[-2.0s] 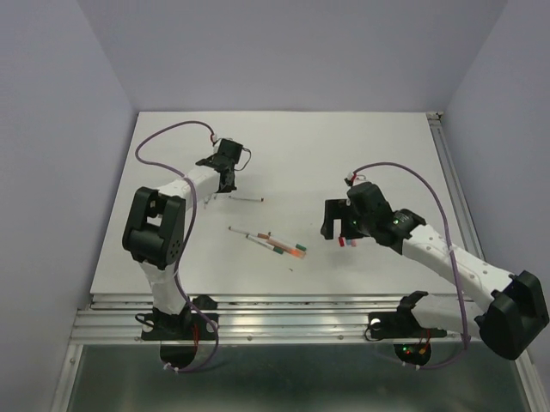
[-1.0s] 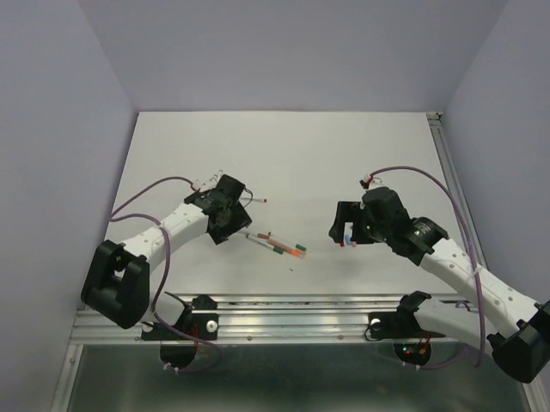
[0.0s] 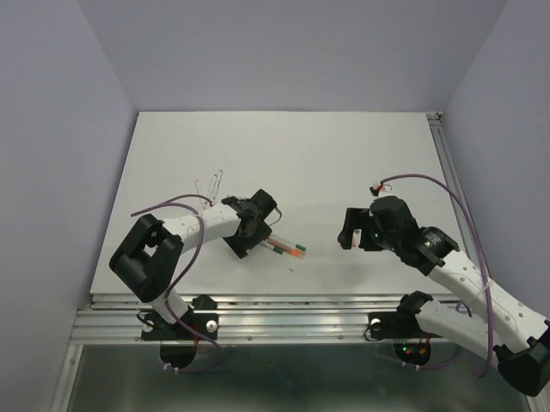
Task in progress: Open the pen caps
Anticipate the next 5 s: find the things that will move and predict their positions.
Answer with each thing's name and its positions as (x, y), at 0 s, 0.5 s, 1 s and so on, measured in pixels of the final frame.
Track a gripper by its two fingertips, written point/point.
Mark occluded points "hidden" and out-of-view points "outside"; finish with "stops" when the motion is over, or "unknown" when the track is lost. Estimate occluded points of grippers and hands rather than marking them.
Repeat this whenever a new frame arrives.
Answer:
white pen with dark green tip: (265, 245) (260, 251) (257, 253) (278, 231) (279, 224) (279, 221) (279, 218) (249, 193) (233, 183) (230, 199) (229, 199)
dark green pen cap: (278, 250) (272, 257) (266, 264) (284, 243) hidden hidden hidden hidden hidden hidden (335, 245)
robot's left gripper: (246, 253)/(263, 239) (251, 250)/(257, 244) (252, 250)/(255, 248) (271, 223)/(274, 220) (274, 215)/(278, 213) (275, 215)/(278, 213) (273, 212)/(276, 210) (254, 190)/(257, 187) (228, 176)/(232, 174) (229, 191)/(232, 191) (227, 193)/(232, 193)
robot's right gripper: (339, 237)/(368, 237) (340, 236)/(368, 236) (339, 237)/(368, 237) (306, 259)/(328, 249) (280, 240)/(294, 232) (277, 236)/(287, 231) (280, 234)/(281, 234) (285, 241)/(287, 241) (312, 243)/(315, 243) (334, 243)/(337, 243) (332, 244)/(343, 244)

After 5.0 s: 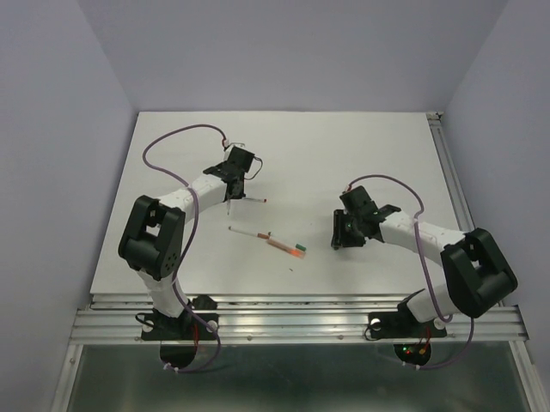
white pen with dark green tip: (229, 199) (216, 201) hidden hidden hidden hidden hidden (213, 202) (213, 202) hidden (213, 202)
white pen with brown tip: (249, 233) (249, 233) (249, 233) (246, 234) (243, 239) (243, 239) (279, 225) (284, 224) (287, 223) (280, 205) (237, 189)
brown pen cap: (263, 236) (263, 236) (263, 236) (261, 238) (255, 248) (253, 249) (285, 236) (290, 235) hidden (301, 239) hidden
robot's left gripper: (227, 193)/(232, 193) (222, 194)/(240, 194) (226, 223)/(247, 211) (233, 242)/(249, 227) (236, 237)/(238, 235) (237, 233)/(237, 233) (272, 213)/(272, 213) (279, 213)/(279, 213) (283, 213)/(283, 213) (286, 203)/(286, 203) (229, 177)/(229, 177)
robot's right gripper: (332, 244)/(343, 244) (326, 230)/(352, 232) (335, 228)/(363, 230) (342, 228)/(369, 231) (343, 231)/(371, 234) (332, 239)/(356, 236) (288, 254)/(306, 246) (283, 246)/(295, 241) (287, 241)/(289, 240) (294, 235)/(295, 235) (309, 262)/(311, 262)

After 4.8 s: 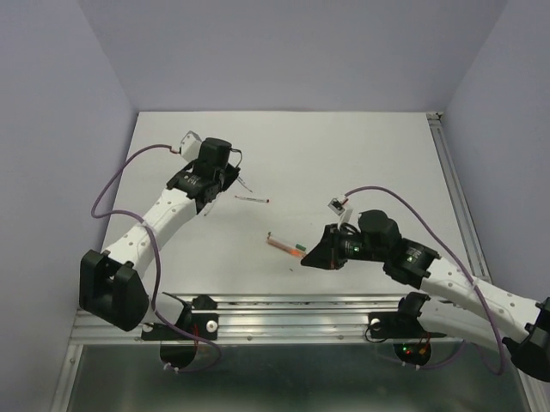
white pen with brown tip: (241, 180) (232, 201) (224, 222) (227, 228) hidden hidden hidden hidden (231, 227) hidden hidden
orange highlighter: (285, 248) (285, 248) (285, 248) (285, 248) (285, 248) (285, 248) (285, 248) (285, 249) (283, 254) (282, 261) (282, 266)
translucent orange cap: (297, 254) (297, 254) (297, 254) (297, 254) (297, 254) (297, 254) (297, 254) (297, 254) (296, 257) (296, 264) (293, 272)
robot's left gripper: (234, 173)/(234, 172) (217, 213)/(218, 213) (215, 224)/(218, 223) (215, 221)/(229, 214) (231, 227)/(256, 214) (253, 252)/(276, 236) (255, 255)/(277, 242) (258, 254)/(279, 243) (258, 256)/(273, 248) (267, 262)/(281, 255) (275, 265)/(279, 263)
robot's right gripper: (301, 262)/(302, 261) (333, 260)/(336, 260) (346, 257)/(350, 257) (344, 258)/(356, 258) (337, 237)/(366, 239) (347, 227)/(376, 233) (348, 228)/(378, 233) (350, 226)/(380, 232) stops

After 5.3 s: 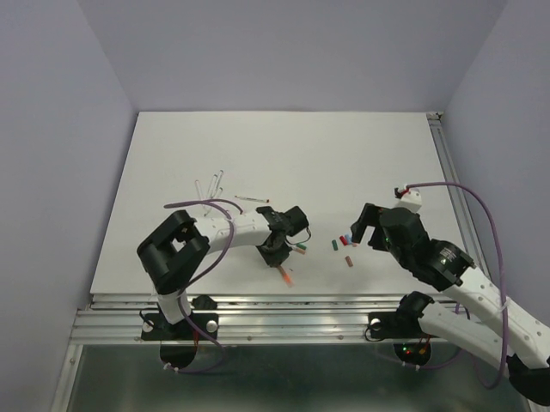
orange highlighter: (281, 270) (284, 253) (291, 229) (292, 227) (290, 226) (253, 202) (232, 215) (233, 217) (235, 216) (234, 221) hidden
translucent orange cap: (288, 281) (290, 264) (297, 240) (299, 239) (297, 237) hidden hidden hidden hidden hidden (343, 250)
robot's left gripper: (276, 265)/(278, 263) (281, 238)/(284, 236) (285, 219)/(287, 218) (288, 219)/(290, 218) (284, 216)/(286, 214) (223, 183)/(224, 181) (224, 206)/(227, 205) (230, 208)/(232, 207) (231, 208)/(236, 207) (228, 209)/(243, 205) (251, 225)/(276, 212)
robot's right gripper: (354, 225)/(384, 230) (325, 239)/(349, 232) (287, 255)/(304, 246) (289, 248)/(296, 245) (293, 246)/(294, 246) (304, 267)/(305, 266) (326, 264)/(329, 263) (343, 258)/(345, 258) (345, 256)/(351, 255) (334, 250)/(352, 249) (333, 230)/(363, 235)

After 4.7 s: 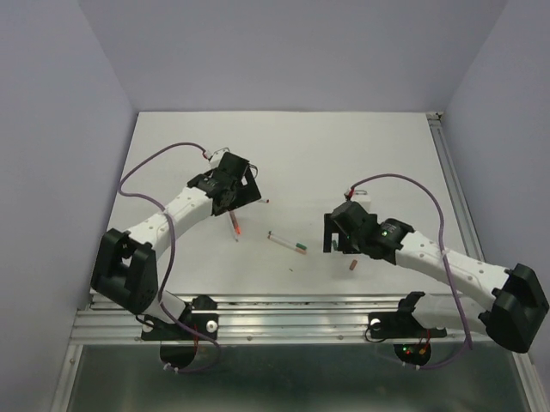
white pen with peach tip: (287, 245) (287, 245) (287, 245) (287, 246) (283, 252) (278, 263) (290, 251) (299, 240) (301, 237) (284, 217) (264, 205)
peach pen cap: (301, 251) (301, 251) (301, 251) (301, 251) (296, 259) (285, 275) (296, 263) hidden hidden (280, 212) (272, 214)
robot's left gripper: (229, 207)/(254, 198) (254, 237)/(278, 222) (259, 251)/(280, 238) (260, 253)/(279, 242) (269, 253)/(283, 245) (274, 253)/(275, 253) (289, 239)/(290, 238) (293, 230)/(294, 229) (296, 228)/(297, 227) (295, 217)/(296, 217) (244, 182)/(245, 181)
robot's right gripper: (327, 243)/(357, 243) (339, 226)/(368, 232) (346, 226)/(376, 232) (347, 227)/(378, 233) (348, 227)/(378, 233) (350, 226)/(380, 232) (317, 258)/(340, 252) (297, 264)/(312, 257) (302, 258)/(305, 257) (306, 251)/(309, 251) (319, 280)/(319, 280)

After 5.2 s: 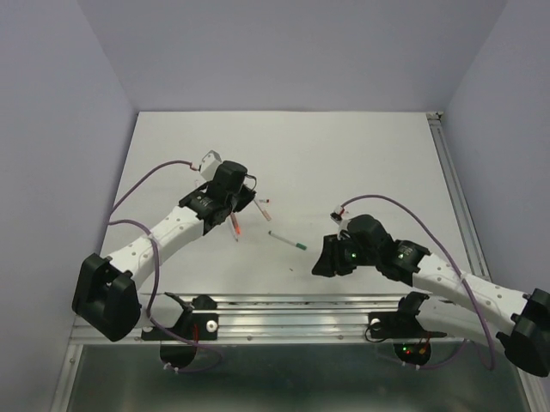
white pen with peach tip: (259, 206) (282, 221) (289, 222) (284, 211) (248, 192) (247, 220) (248, 226) (251, 226) stops
peach pen cap: (266, 215) (287, 231) hidden hidden hidden hidden hidden (336, 257) stops
robot's left gripper: (251, 194)/(252, 193) (282, 215)/(284, 214) (286, 211)/(287, 210) (270, 188)/(271, 187) (243, 182)/(244, 181) (244, 208)/(246, 208) (241, 213)/(251, 210) (256, 220)/(281, 211) (270, 237)/(292, 226) (280, 236)/(284, 235) (282, 236)/(283, 235)
robot's right gripper: (310, 273)/(319, 270) (284, 244)/(295, 238) (287, 242)/(291, 240) (293, 250)/(295, 250) (313, 259)/(315, 259) (331, 260)/(334, 259) (328, 254)/(344, 253) (326, 241)/(354, 240) (333, 237)/(362, 238) (336, 236)/(366, 237) (324, 250)/(351, 246)

